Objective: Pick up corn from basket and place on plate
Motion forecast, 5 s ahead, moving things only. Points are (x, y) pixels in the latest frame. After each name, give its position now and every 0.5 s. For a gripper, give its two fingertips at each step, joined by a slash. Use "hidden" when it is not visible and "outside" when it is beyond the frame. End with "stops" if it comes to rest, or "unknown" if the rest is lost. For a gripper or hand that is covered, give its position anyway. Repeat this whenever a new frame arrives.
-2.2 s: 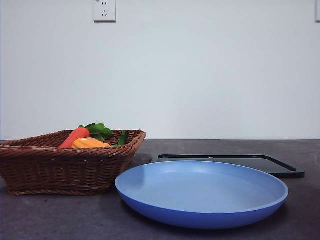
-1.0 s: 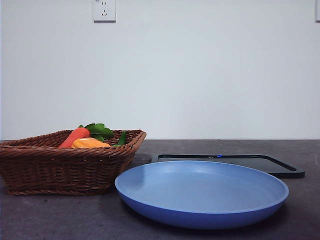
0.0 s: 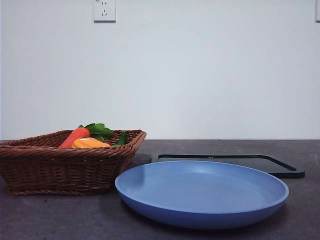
blue plate: (202, 194) (202, 194) (202, 194) (204, 195) (227, 186) (263, 125) (270, 111) (271, 108) (270, 107) (261, 113) (222, 122)
orange-yellow corn cob: (91, 148) (91, 148) (91, 148) (91, 148) (91, 148) (91, 148) (90, 148) (87, 148) (78, 148) (85, 119) (163, 65)
left gripper: outside outside outside outside outside (15, 83)/(50, 53) (41, 114)/(78, 96) (69, 149)/(108, 145) (69, 146)/(98, 145) (77, 112)/(109, 112) (150, 59)/(185, 49)
right gripper: outside (310, 77)/(319, 89) (265, 158)/(291, 170) (261, 183)/(274, 189) (281, 166)/(287, 171) outside outside outside outside outside (277, 117)/(281, 121)

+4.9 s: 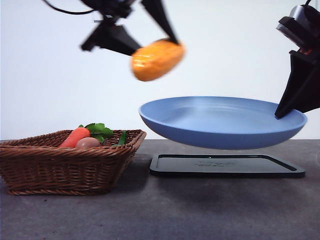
blue plate: (223, 122) (218, 119) (221, 121) (223, 121) (222, 127) (217, 153) (217, 156) stops
orange-yellow corn cob: (158, 60) (205, 101) (234, 111) (243, 114) (236, 123) (230, 148) (230, 151) stops
left gripper: (143, 54)/(178, 44) (195, 97)/(232, 87) (203, 74)/(236, 54) (195, 41)/(224, 19) (182, 21)/(207, 0) (182, 21)/(207, 0) (181, 21)/(207, 0) (179, 22)/(200, 4) (177, 22)/(184, 16) (167, 29)/(171, 26) outside
right gripper: (277, 117)/(281, 121) (274, 116)/(278, 119) (275, 116)/(279, 120) (274, 114)/(278, 118) (269, 120)/(272, 124) (259, 145)/(265, 150) (257, 127)/(272, 138) (275, 67)/(290, 76) (292, 27)/(299, 31) (271, 18)/(276, 22) (254, 7)/(259, 10)

